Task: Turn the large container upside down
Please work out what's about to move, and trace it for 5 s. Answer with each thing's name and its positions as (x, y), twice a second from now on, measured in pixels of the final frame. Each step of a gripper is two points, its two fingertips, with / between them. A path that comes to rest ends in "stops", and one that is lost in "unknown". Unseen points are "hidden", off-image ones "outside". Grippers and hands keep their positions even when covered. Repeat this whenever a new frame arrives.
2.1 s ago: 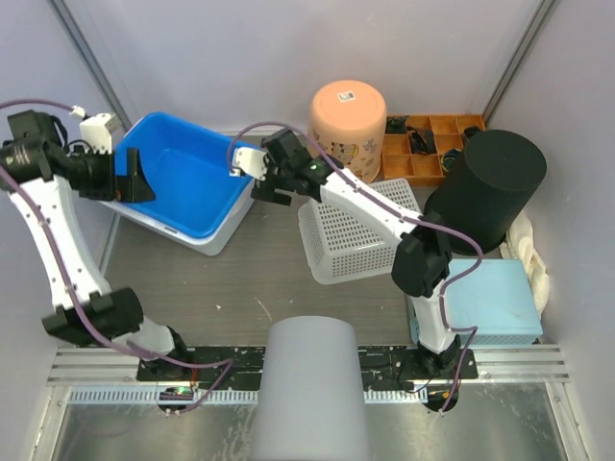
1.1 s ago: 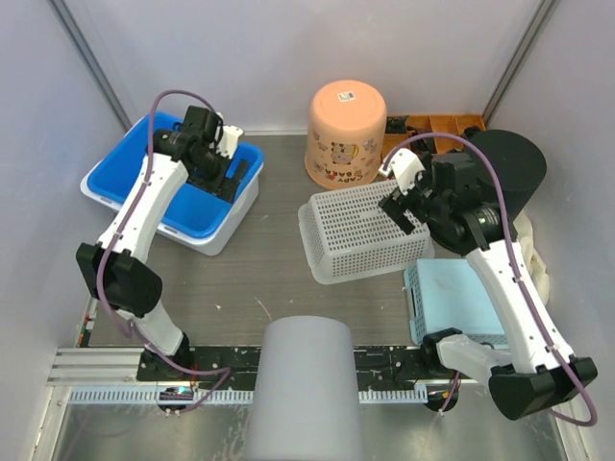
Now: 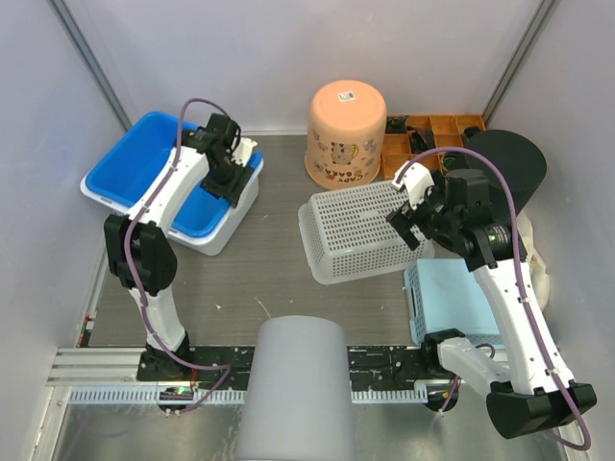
blue plastic tub: (174, 178) (173, 181) (181, 191) (175, 188) (154, 185) stops
white plastic tub: (174, 188) (173, 190) (181, 199) (177, 197) (156, 193) (150, 193) stops
left gripper: (250, 170)/(234, 206) (229, 219)/(203, 245) (191, 247)/(175, 261) (158, 248)/(144, 256) (135, 239)/(120, 247) (119, 199)/(129, 232) (158, 213)/(143, 248) (167, 222)/(144, 253) (161, 220)/(141, 247) (149, 203)/(136, 223) (171, 214)/(151, 247)

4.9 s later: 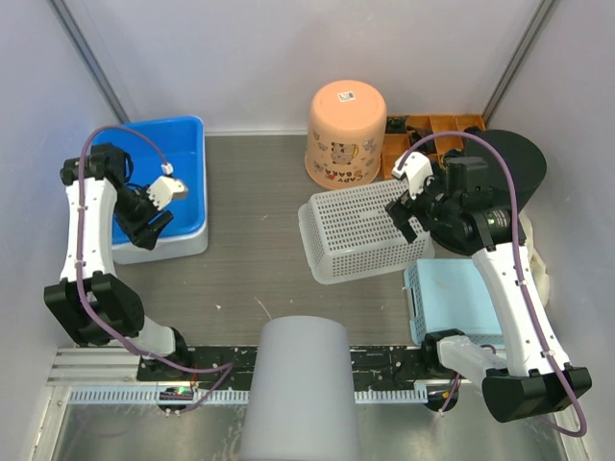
blue plastic tub: (149, 184) (149, 184) (149, 178) (142, 172) (135, 166) (128, 152) (130, 159) (122, 142) (182, 190) (241, 256) (270, 291)
large grey bin: (302, 396) (302, 396) (302, 396) (302, 396) (302, 396) (302, 396) (302, 396) (302, 396) (302, 396) (373, 423) (413, 442)
left gripper: (171, 214)/(151, 248) (173, 209)/(152, 242) (162, 221)/(154, 233) (142, 189)/(132, 202) (121, 157)/(109, 170) (101, 142)/(91, 155) (87, 140)/(79, 153) (89, 132)/(82, 146) (102, 76)/(90, 122) (148, 74)/(131, 123) (182, 122)/(167, 152)
right gripper: (387, 207)/(413, 241) (387, 208)/(413, 241) (387, 208)/(413, 241) (387, 205)/(413, 239) (387, 202)/(413, 236) (392, 196)/(416, 231) (400, 191)/(420, 229) (409, 188)/(423, 224) (419, 182)/(428, 219) (416, 193)/(427, 222) (376, 198)/(394, 215)

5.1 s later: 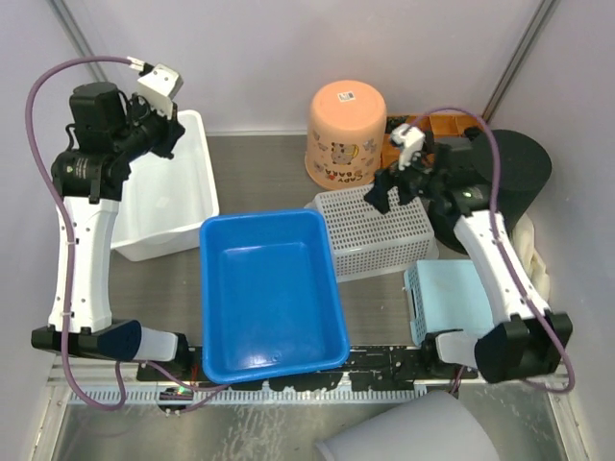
blue plastic tub: (273, 293) (273, 292) (273, 291) (272, 291) (270, 290) (269, 289) (269, 290) (270, 289) (265, 281) (255, 270) (242, 274)
white plastic tub: (156, 187) (156, 187) (156, 187) (154, 186) (146, 182) (137, 179) (147, 188) (159, 198) (156, 197) (144, 193) (143, 193)
large grey bin: (408, 441) (395, 428) (398, 435) (403, 441) (401, 437) (398, 434) (401, 437) (404, 442) (403, 441) (399, 435) (397, 432)
left gripper: (183, 130)/(169, 158) (183, 156)/(166, 194) (230, 158)/(211, 189) (256, 159)/(237, 185) (216, 153)/(201, 189) (177, 147)/(166, 193) (179, 167)/(169, 212) (192, 186)/(182, 227) (189, 178)/(183, 219) (166, 191)/(161, 230) (149, 182)/(149, 223)
right gripper: (366, 197)/(385, 212) (339, 190)/(372, 207) (312, 201)/(349, 218) (299, 224)/(337, 237) (307, 265)/(345, 270) (314, 305)/(353, 302) (308, 339)/(343, 326) (299, 366)/(329, 345) (299, 365)/(318, 353) (290, 345)/(306, 338) (279, 321)/(301, 322)

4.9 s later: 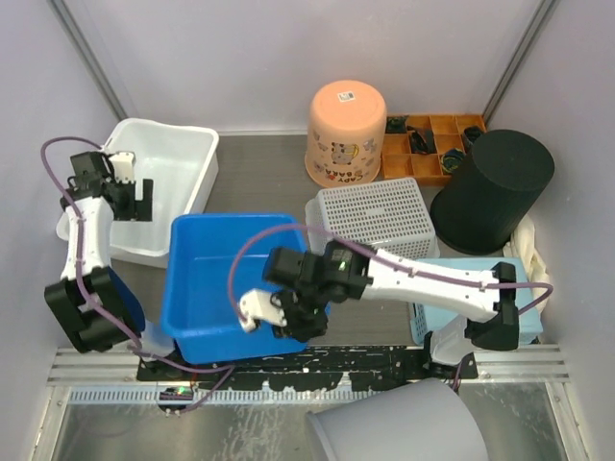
blue plastic tub: (243, 287) (237, 213) (246, 238) (250, 234) (258, 220) (262, 226) (265, 238) (268, 241) (267, 242) stops
white plastic tub: (143, 193) (143, 192) (144, 191) (144, 184) (145, 174) (145, 170) stops
left gripper: (149, 180)/(149, 220) (149, 192)/(151, 236) (148, 193)/(151, 238) (146, 195)/(149, 239) (145, 196)/(148, 240) (145, 196)/(149, 241) (146, 197)/(151, 241) (145, 168)/(154, 212) (161, 145)/(167, 186) (192, 148)/(187, 183) (222, 151)/(207, 181)
right gripper: (281, 335)/(306, 338) (270, 257)/(279, 248) (286, 271)/(296, 259) (294, 256)/(304, 245) (309, 218)/(321, 216) (319, 210)/(338, 215) (328, 218)/(351, 217) (342, 221)/(371, 233) (342, 230)/(375, 257) (330, 239)/(363, 266) (319, 248)/(351, 274)

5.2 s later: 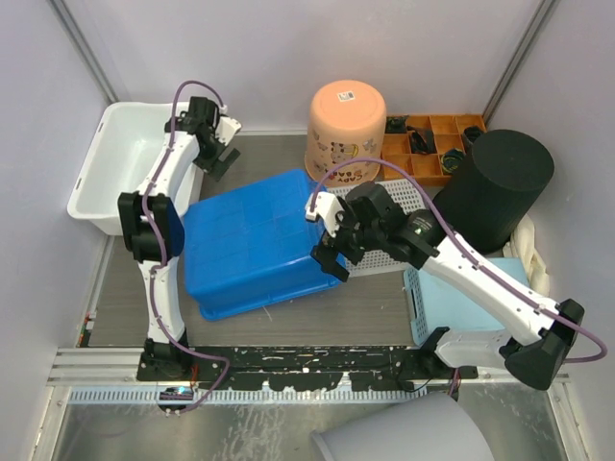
blue plastic tub: (262, 244) (255, 251) (247, 259) (242, 260) (240, 257) (242, 257) (244, 257) (246, 257) (248, 257) stops
white plastic tub: (140, 169) (147, 169) (154, 170) stops
white perforated basket: (374, 228) (372, 225) (370, 222) (367, 220) (364, 218) (365, 218) stops
left gripper: (237, 152)/(216, 180) (229, 168)/(208, 195) (221, 184)/(200, 211) (214, 192)/(193, 219) (210, 192)/(189, 222) (208, 189)/(190, 216) (206, 186)/(191, 209) (204, 183)/(192, 203) (202, 181)/(194, 197) (200, 178)/(195, 191) (190, 168)/(183, 182)
right gripper: (313, 253)/(345, 279) (305, 249)/(337, 272) (297, 245)/(329, 265) (273, 229)/(305, 222) (247, 210)/(278, 168) (266, 219)/(299, 187) (286, 227)/(320, 207) (305, 236)/(341, 226) (324, 245)/(362, 246) (343, 253)/(383, 265) (343, 253)/(383, 266)

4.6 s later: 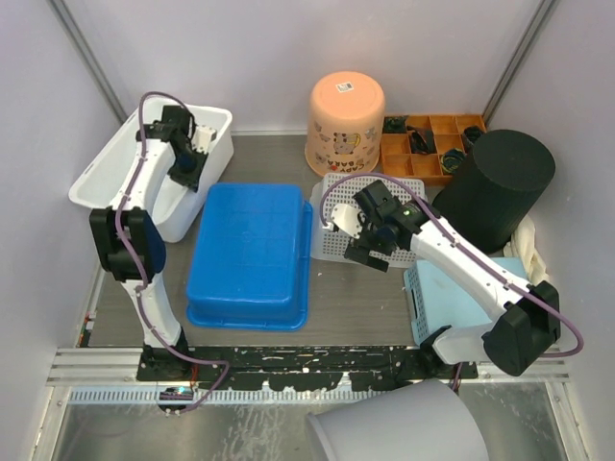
blue plastic tub: (250, 256) (251, 258) (252, 260) (253, 262) (255, 264) (256, 266) (257, 268) (258, 269) (259, 271) stops
white plastic tub: (155, 171) (155, 168) (155, 165) (154, 162) (154, 159) (154, 156) (154, 153) (154, 150) (154, 147) (154, 145) (154, 142)
left gripper: (200, 178)/(195, 190) (189, 166)/(181, 180) (178, 154)/(167, 171) (167, 142)/(153, 161) (156, 130)/(139, 151) (145, 118)/(125, 141) (134, 107)/(111, 131) (122, 95)/(96, 122) (111, 83)/(82, 112) (100, 71)/(68, 102) (91, 61)/(57, 94)
right gripper: (346, 255)/(386, 268) (342, 253)/(382, 266) (338, 252)/(378, 264) (334, 251)/(375, 263) (331, 249)/(371, 261) (327, 248)/(367, 259) (323, 247)/(363, 257) (319, 246)/(359, 256) (315, 244)/(355, 254) (312, 243)/(351, 252) (308, 242)/(348, 251)

